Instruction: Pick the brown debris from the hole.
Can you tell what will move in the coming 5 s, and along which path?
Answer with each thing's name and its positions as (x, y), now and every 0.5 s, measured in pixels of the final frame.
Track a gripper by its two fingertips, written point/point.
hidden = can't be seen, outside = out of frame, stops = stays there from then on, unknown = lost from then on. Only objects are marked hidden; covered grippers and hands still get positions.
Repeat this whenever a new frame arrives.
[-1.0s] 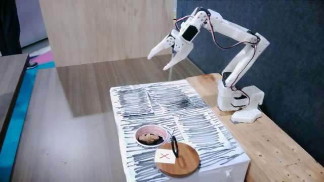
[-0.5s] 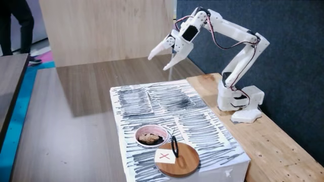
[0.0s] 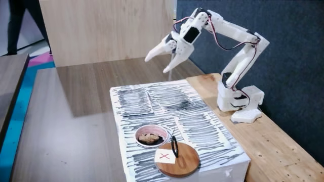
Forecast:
brown debris lump: (148, 138) (148, 138) (148, 138) (148, 138) (149, 138) (150, 138) (152, 138) (156, 139) (157, 138) (144, 102) (150, 67)
gripper: (161, 72)/(150, 65) (162, 100)/(150, 99) (169, 125)/(158, 129) (166, 128)/(156, 134) (161, 136)/(152, 142) (154, 134)/(144, 138) (159, 138)/(149, 144) (159, 138)/(153, 141) (159, 138)/(158, 138) (140, 104)/(139, 104) (148, 67)/(146, 66)

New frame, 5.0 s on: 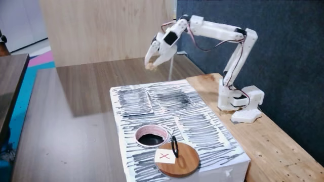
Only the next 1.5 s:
brown debris lump: (150, 67) (154, 54) (145, 100) (146, 100)
gripper: (148, 67)/(146, 66) (150, 55)/(149, 53) (150, 54)/(137, 45) (150, 54)/(137, 45)

